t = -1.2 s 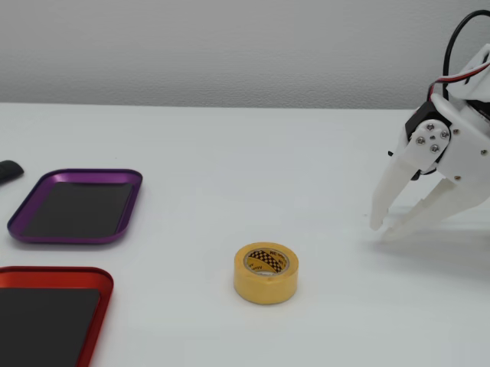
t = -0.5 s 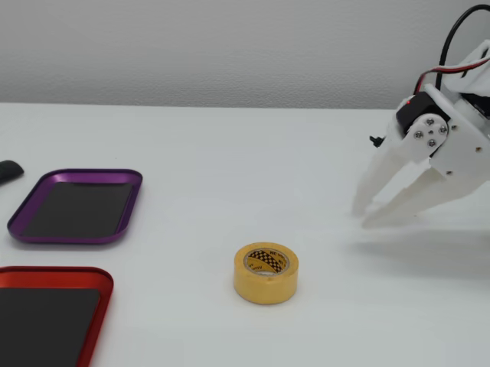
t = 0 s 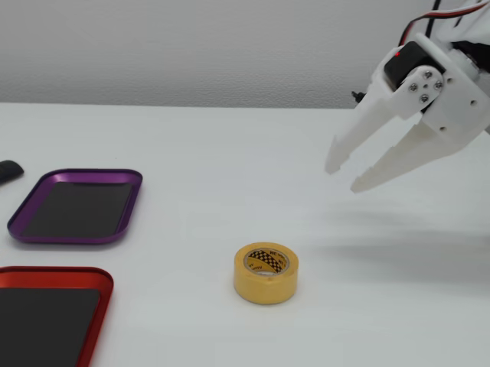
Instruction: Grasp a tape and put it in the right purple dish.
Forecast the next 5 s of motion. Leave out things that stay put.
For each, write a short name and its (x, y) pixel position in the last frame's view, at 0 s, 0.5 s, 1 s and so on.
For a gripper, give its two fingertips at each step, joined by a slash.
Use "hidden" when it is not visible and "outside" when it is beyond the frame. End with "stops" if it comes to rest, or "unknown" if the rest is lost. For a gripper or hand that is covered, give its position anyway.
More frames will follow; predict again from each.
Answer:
yellow tape roll: (266, 273) (271, 278) (275, 283) (280, 287) (317, 285) (252, 234) (187, 184) (127, 151) (89, 190) (67, 214) (67, 214)
white robot gripper: (329, 172)/(354, 190) (315, 213)/(351, 224) (302, 255)/(349, 258) (288, 296)/(347, 291) (330, 291)/(350, 289) (264, 241)/(280, 246) (198, 192)/(211, 204) (144, 155)/(158, 172) (139, 168)/(170, 184) (136, 176)/(178, 190) outside

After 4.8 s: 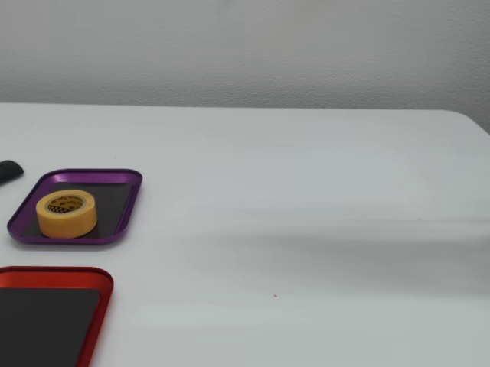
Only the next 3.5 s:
white robot gripper: outside (329, 127)/(367, 160) (348, 165)/(375, 190) (367, 203)/(383, 219) (382, 234)/(389, 243) stops

